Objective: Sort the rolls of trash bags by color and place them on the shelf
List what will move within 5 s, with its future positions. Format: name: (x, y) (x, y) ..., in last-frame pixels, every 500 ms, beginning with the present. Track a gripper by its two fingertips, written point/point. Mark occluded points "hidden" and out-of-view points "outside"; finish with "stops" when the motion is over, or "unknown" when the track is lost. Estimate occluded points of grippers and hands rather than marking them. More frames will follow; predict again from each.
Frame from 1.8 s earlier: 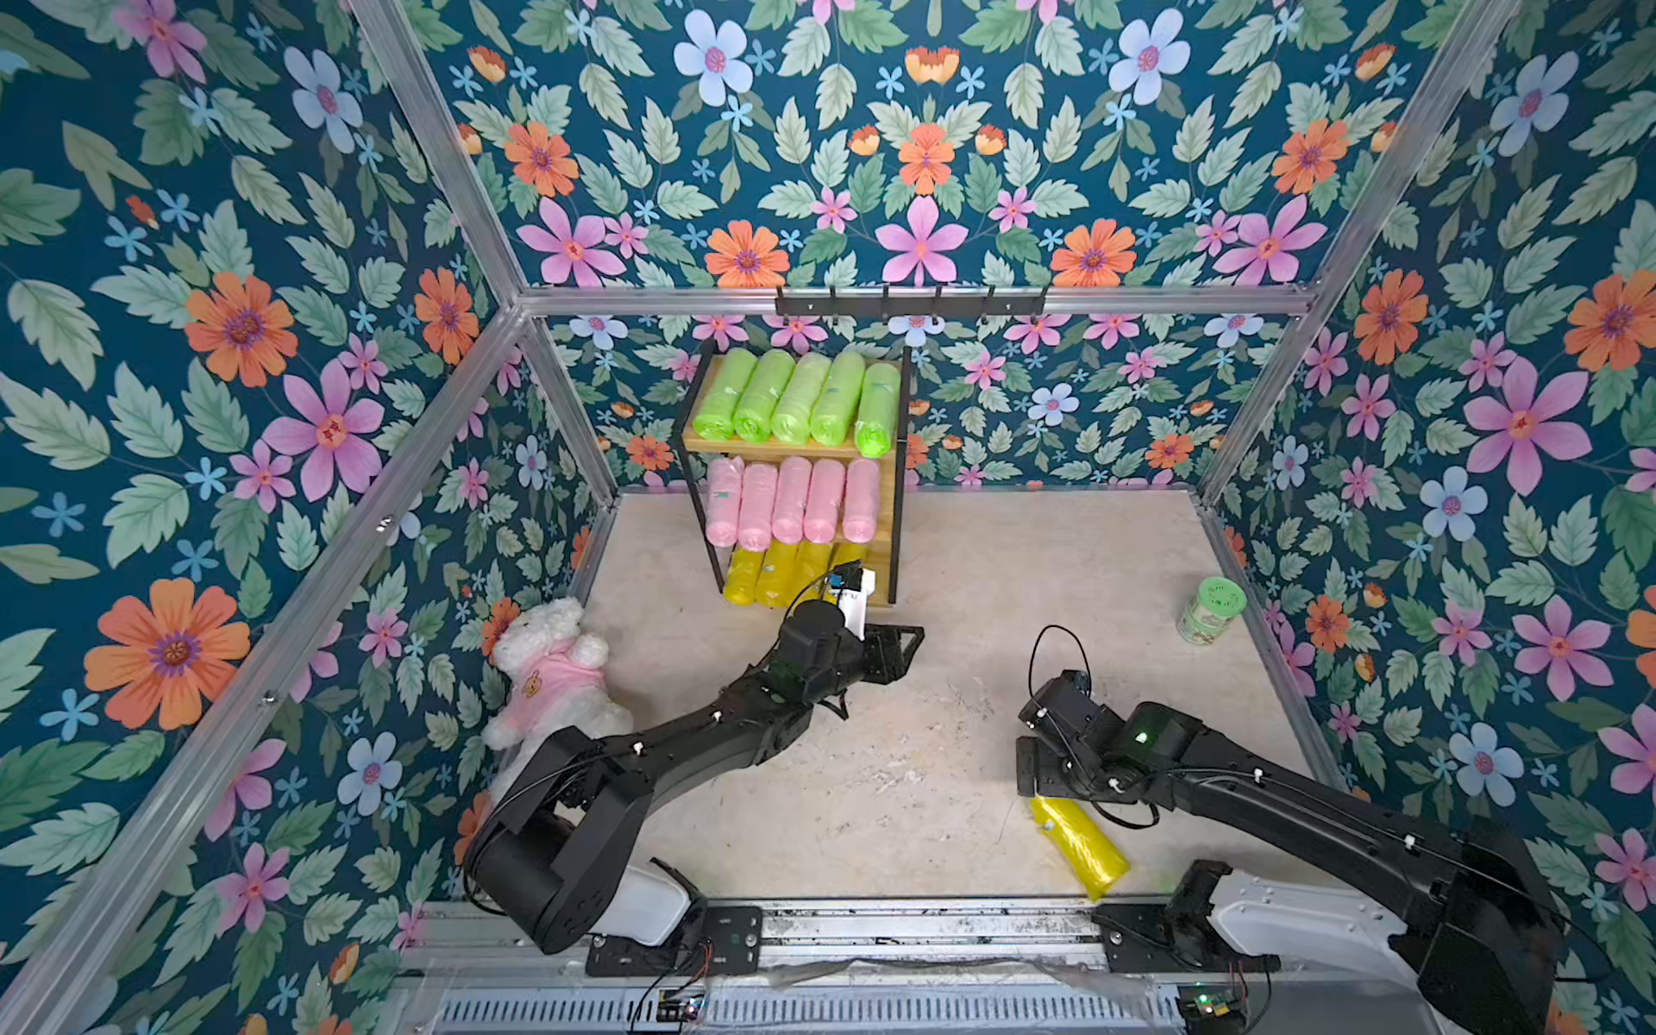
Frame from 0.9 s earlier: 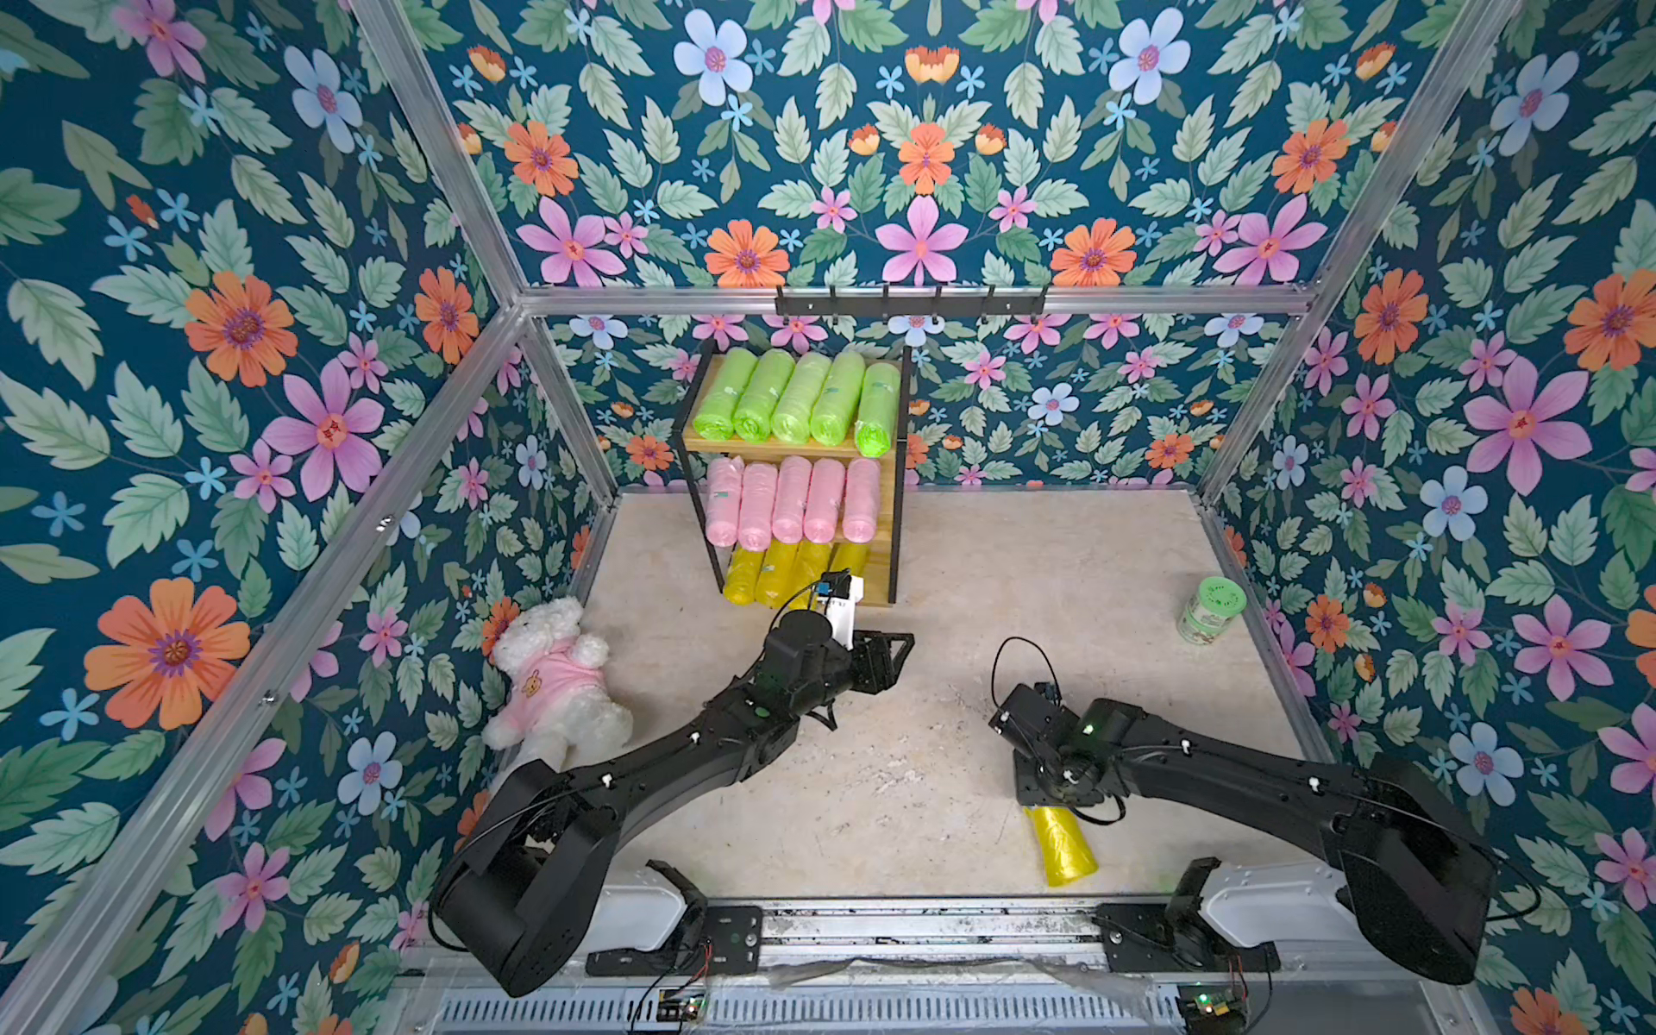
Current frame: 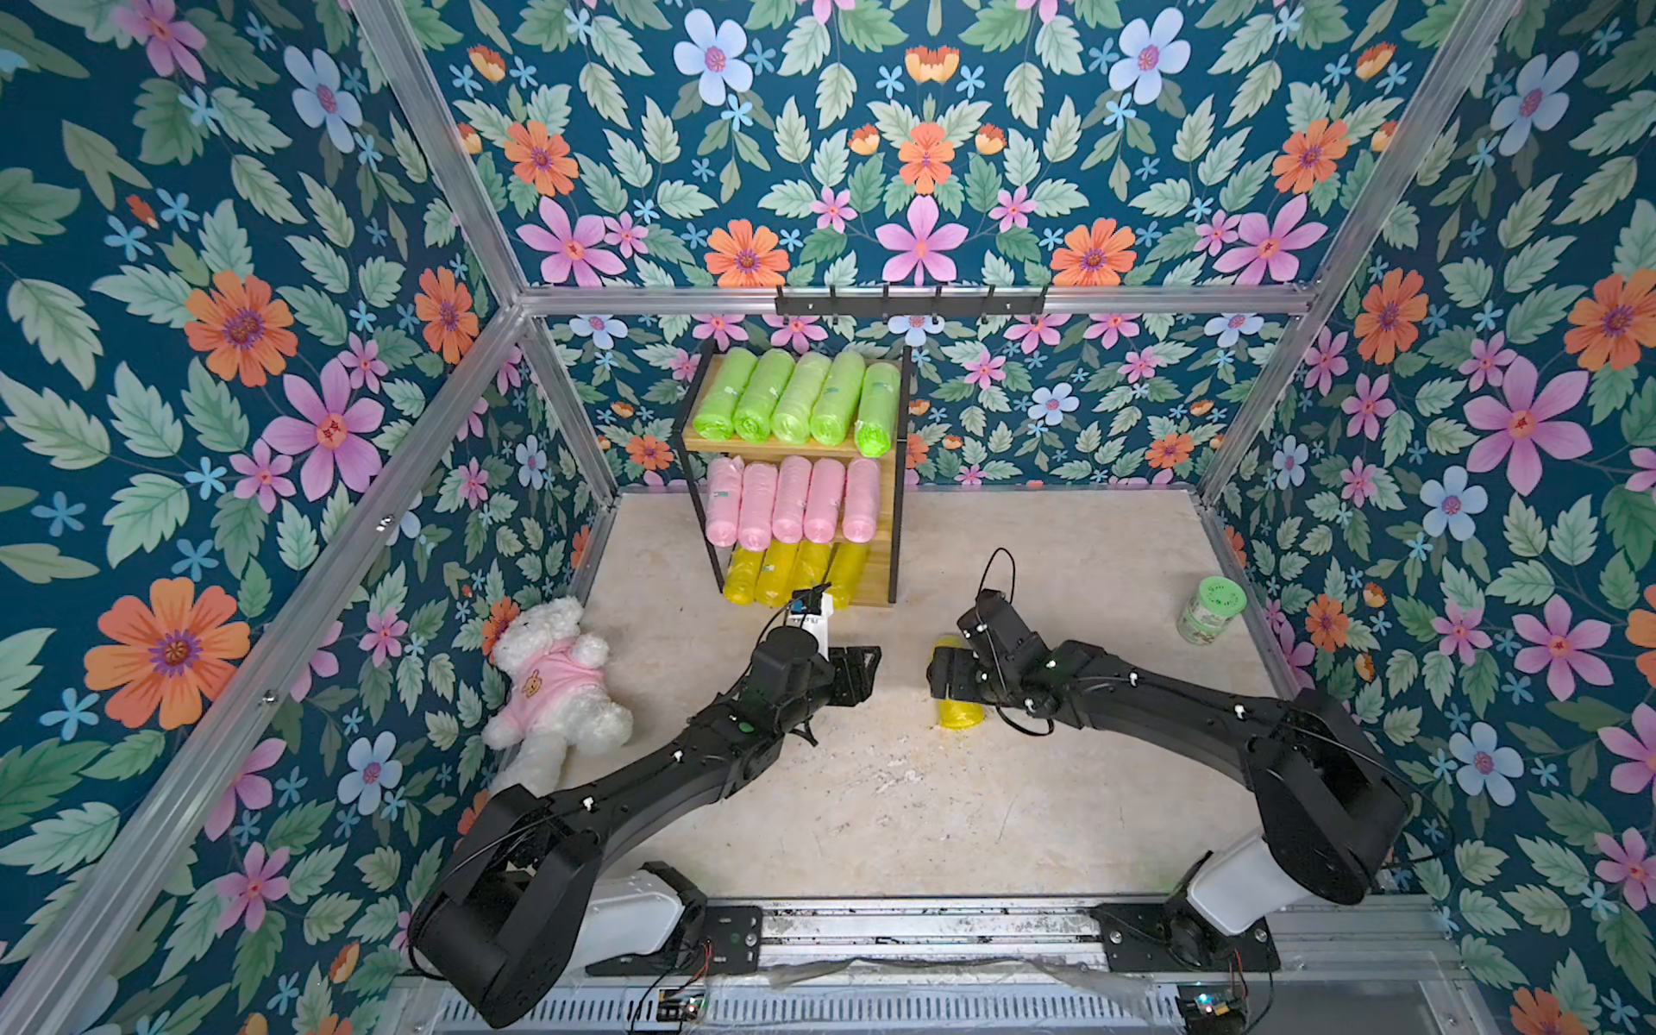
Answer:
yellow trash bag roll: (955, 681) (952, 681) (947, 679) (926, 661) (893, 628) (873, 603) (866, 589) (865, 580) (866, 581) (869, 587) (872, 593)
left gripper: (880, 649)/(862, 652) (877, 649)/(859, 652) (862, 648)/(844, 652) (830, 636)/(809, 643) (805, 623)/(781, 632) stops
right gripper: (931, 678)/(976, 670) (937, 693)/(976, 683) (935, 692)/(972, 681) (915, 674)/(952, 667) (881, 642)/(918, 637) (859, 620)/(894, 613) (850, 607)/(884, 599) (847, 597)/(881, 589) (848, 604)/(882, 597) (851, 624)/(886, 617) (854, 644)/(890, 637)

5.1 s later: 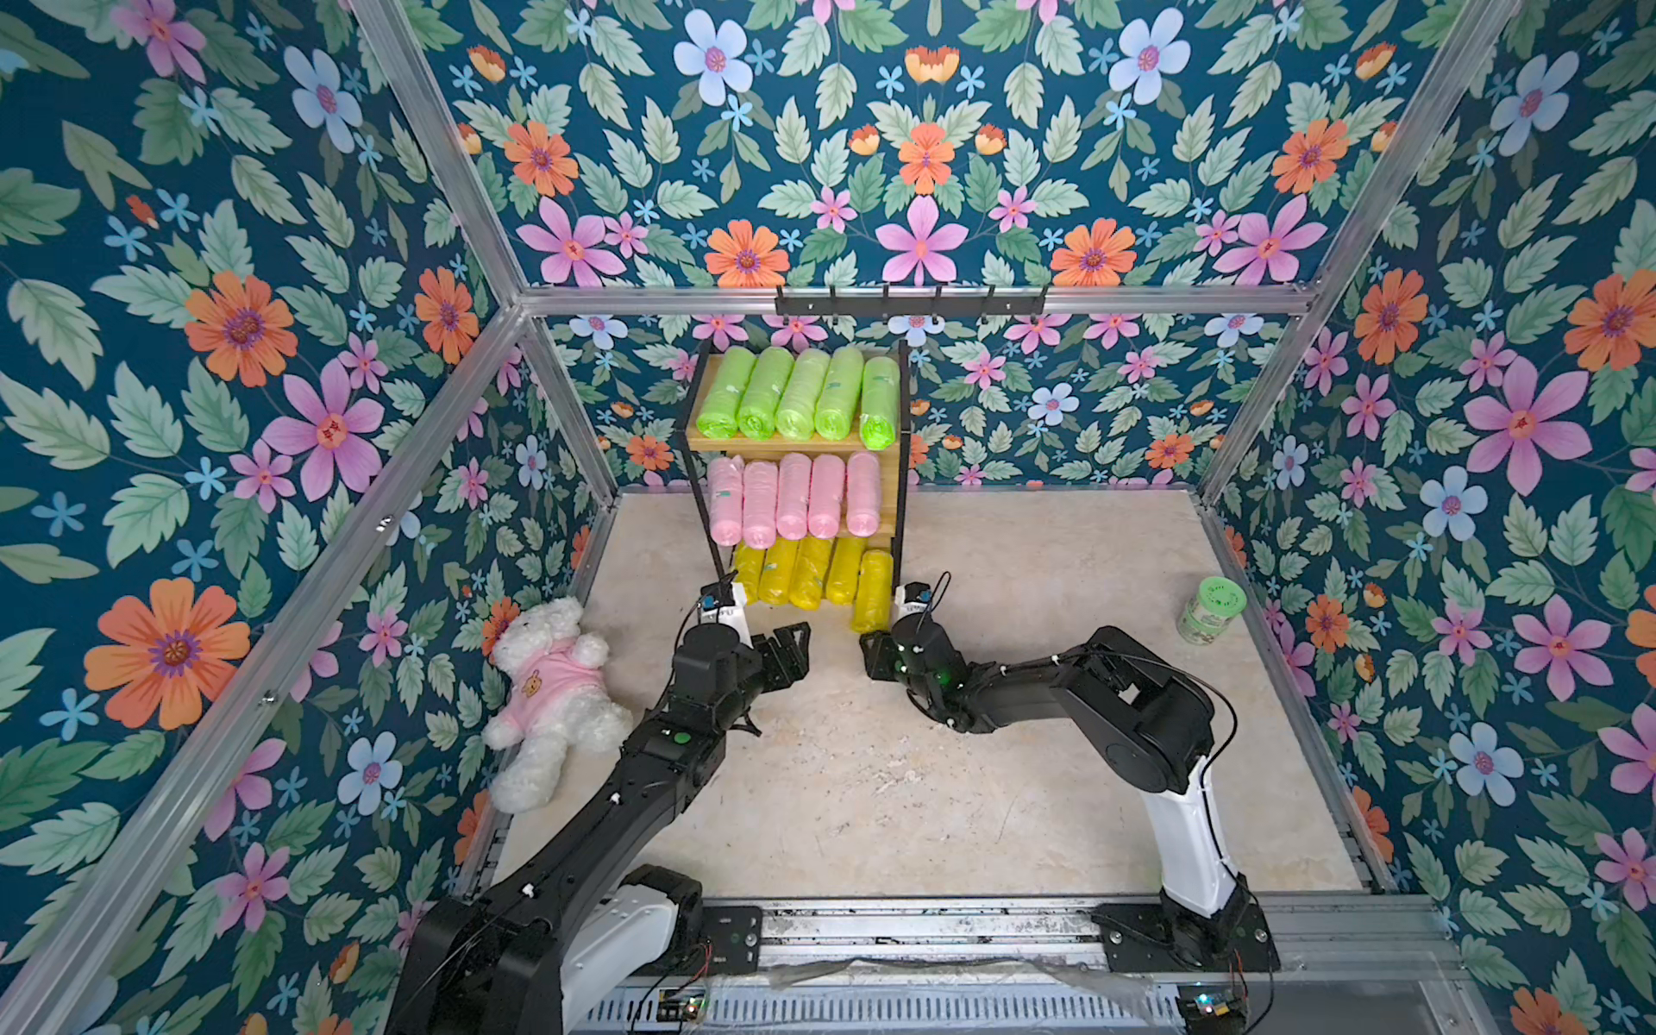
left gripper: (807, 624)/(784, 631) (807, 624)/(784, 631) (807, 624)/(784, 631) (807, 625)/(783, 633) (805, 627)/(782, 635) (799, 625)/(776, 633) (770, 610)/(722, 620) (733, 604)/(649, 614) (721, 620)/(642, 627) (713, 632)/(638, 637) (724, 618)/(649, 624)
right gripper: (862, 637)/(895, 629) (866, 630)/(898, 623) (870, 624)/(902, 618) (872, 613)/(902, 609) (872, 600)/(901, 597) (889, 594)/(918, 593) (969, 587)/(1019, 592) (1064, 584)/(1142, 593) (1090, 606)/(1169, 621) (1117, 625)/(1197, 645) (1140, 620)/(1221, 645)

